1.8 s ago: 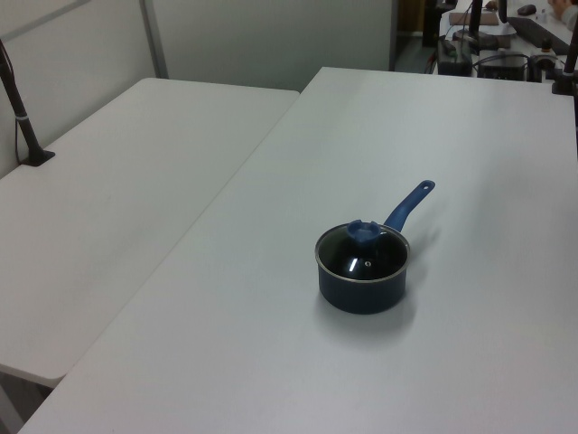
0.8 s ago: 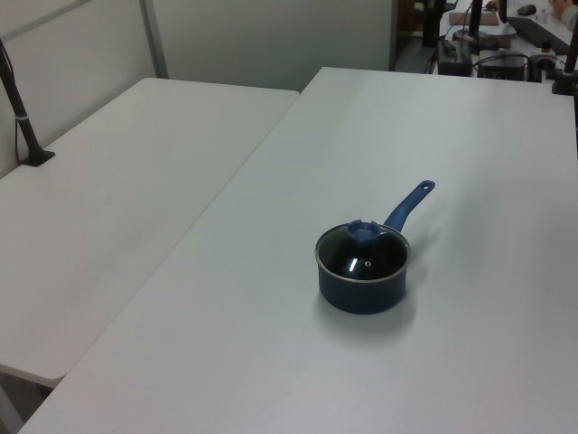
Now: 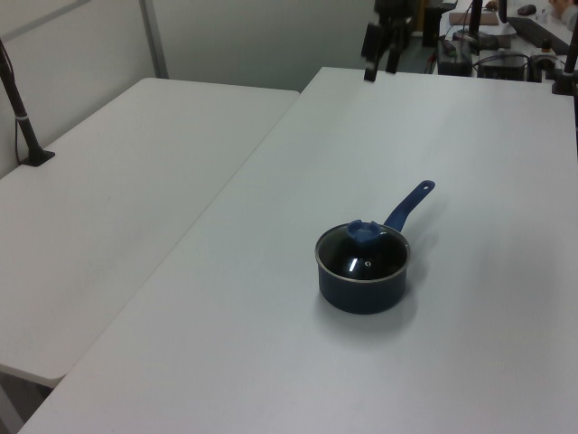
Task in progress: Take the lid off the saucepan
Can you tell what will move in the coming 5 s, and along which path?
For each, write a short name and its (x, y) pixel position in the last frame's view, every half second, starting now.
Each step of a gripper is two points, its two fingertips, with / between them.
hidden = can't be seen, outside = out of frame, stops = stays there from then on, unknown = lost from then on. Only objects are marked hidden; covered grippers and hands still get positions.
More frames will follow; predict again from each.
gripper: (389, 78)/(369, 85) (388, 102)/(369, 112) (391, 101)/(371, 111) (398, 107)/(381, 118) (388, 149)/(374, 166) (368, 200)/(351, 226) (360, 215)/(345, 244) (362, 215)/(349, 245) (368, 214)/(358, 244) (368, 217)/(359, 245) (370, 224)/(361, 252)

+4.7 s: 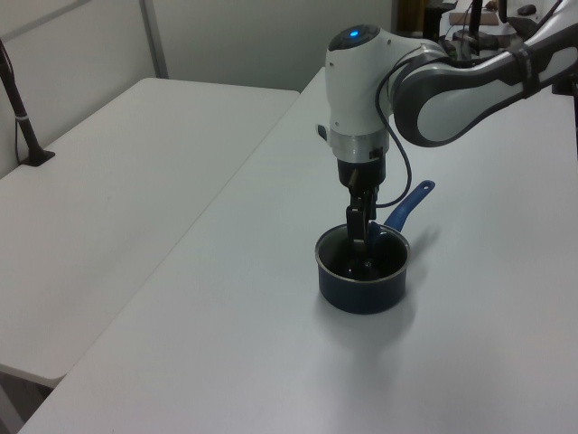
glass lid with blue knob: (362, 250) (362, 250) (362, 251) (362, 251) (360, 232) (359, 197) (362, 166) (372, 169) (375, 176) (376, 180) (377, 183)
gripper: (369, 221)/(361, 250) (368, 224)/(360, 251) (367, 228)/(361, 249) (367, 228)/(361, 248) (364, 210)/(358, 229) (364, 178)/(356, 194) (369, 143)/(360, 156) (378, 152)/(370, 164) (380, 160)/(372, 173) (380, 163)/(373, 176) (381, 165)/(374, 178)

